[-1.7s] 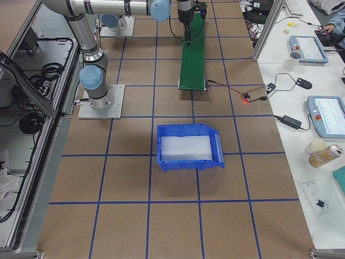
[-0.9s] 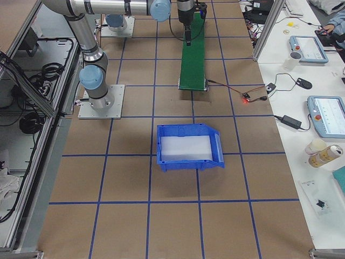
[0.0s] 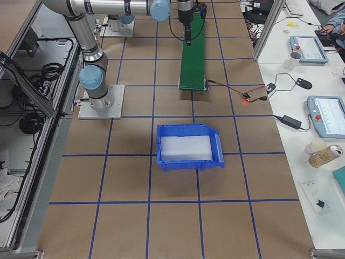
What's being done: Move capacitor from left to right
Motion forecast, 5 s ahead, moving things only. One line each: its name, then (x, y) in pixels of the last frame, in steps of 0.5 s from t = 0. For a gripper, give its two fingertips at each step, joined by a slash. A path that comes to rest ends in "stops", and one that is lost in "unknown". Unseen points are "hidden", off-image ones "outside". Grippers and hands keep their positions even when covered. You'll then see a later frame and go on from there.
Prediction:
robot's left gripper: outside outside outside outside/(179, 1) outside/(178, 2) outside/(178, 1) stops

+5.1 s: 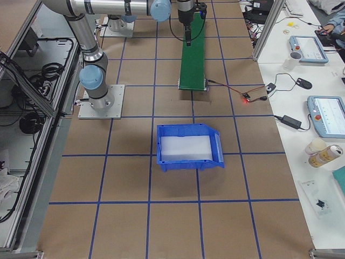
robot's left gripper: outside outside outside (200, 2)/(199, 3) (200, 10)/(200, 11) (199, 14)/(199, 16) (196, 14)/(197, 17) (196, 0)/(197, 6) outside stops
robot's right gripper: (188, 36)/(189, 46) (188, 36)/(189, 46) (188, 36)/(189, 46) (188, 36)/(189, 46) (188, 36)/(189, 46) (188, 36)/(189, 46) (188, 36)/(189, 47) (189, 38)/(191, 48) (197, 47)/(200, 57) (199, 56)/(202, 65) (200, 59)/(202, 69)

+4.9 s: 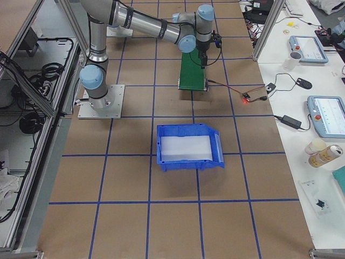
robot's right gripper: (200, 59)/(203, 68) (200, 57)/(202, 68) (204, 60)/(206, 71) (201, 62)/(202, 73) (194, 62)/(195, 74) (193, 60)/(193, 72) (193, 59)/(193, 72) (194, 59)/(194, 72) (196, 59)/(196, 71) stops

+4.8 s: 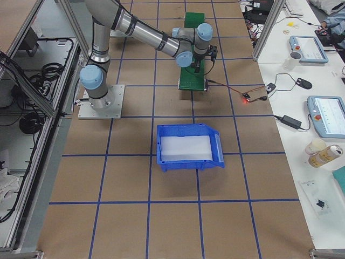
small dark cylindrical capacitor: hidden hidden hidden (197, 76) (202, 79) (201, 95) (196, 121) (193, 144) (194, 148) (195, 153) (195, 154)
robot's right gripper: (197, 60)/(196, 72) (196, 65)/(196, 76) (196, 68)/(196, 78) (194, 75)/(194, 79) (200, 75)/(201, 79) (203, 90)/(204, 95) (194, 125)/(196, 131) (190, 143)/(193, 149) (190, 143)/(194, 153) (189, 115)/(195, 130) (185, 66)/(189, 79)

